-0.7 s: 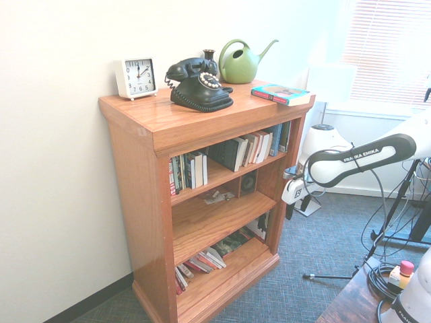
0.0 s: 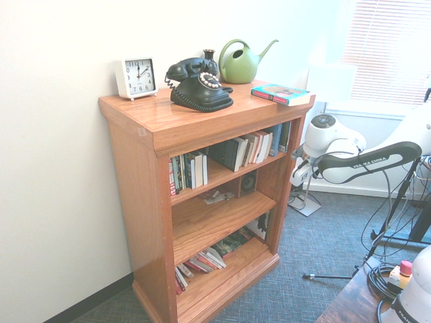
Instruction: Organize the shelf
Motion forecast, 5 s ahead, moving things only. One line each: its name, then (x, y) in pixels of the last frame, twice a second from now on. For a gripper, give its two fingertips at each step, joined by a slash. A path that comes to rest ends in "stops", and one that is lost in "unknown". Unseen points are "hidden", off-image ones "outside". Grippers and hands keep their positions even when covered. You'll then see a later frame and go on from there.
teal and red book: (280, 94) (280, 94) (280, 94) (280, 94) (280, 94) (280, 94) (280, 94) (280, 94) (281, 93) (285, 88) (294, 89)
robot gripper: (295, 190)/(309, 178) (299, 165)/(310, 148) (302, 140)/(312, 118) (301, 132)/(309, 108) (297, 124)/(304, 100) (291, 116)/(297, 92) (289, 114)/(295, 90) (291, 111)/(295, 91) (292, 104)/(294, 96) (294, 100)/(298, 92) (302, 101)/(306, 95)

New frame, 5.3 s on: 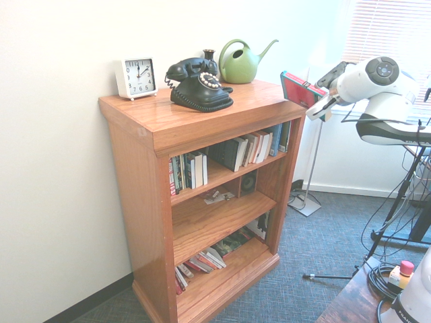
teal and red book: (305, 95) (313, 123) (290, 150) (276, 158) (263, 168) (248, 171) (237, 169) (230, 166) (223, 164) (219, 168) (210, 169)
robot gripper: (310, 107)/(316, 102) (321, 135)/(327, 131) (300, 161)/(305, 157) (286, 170)/(291, 166) (272, 178)/(278, 175) (257, 181)/(263, 177) (246, 178)/(251, 175) (238, 175)/(243, 172) (228, 170)/(234, 168) (224, 176)/(230, 173) (211, 176)/(218, 174)

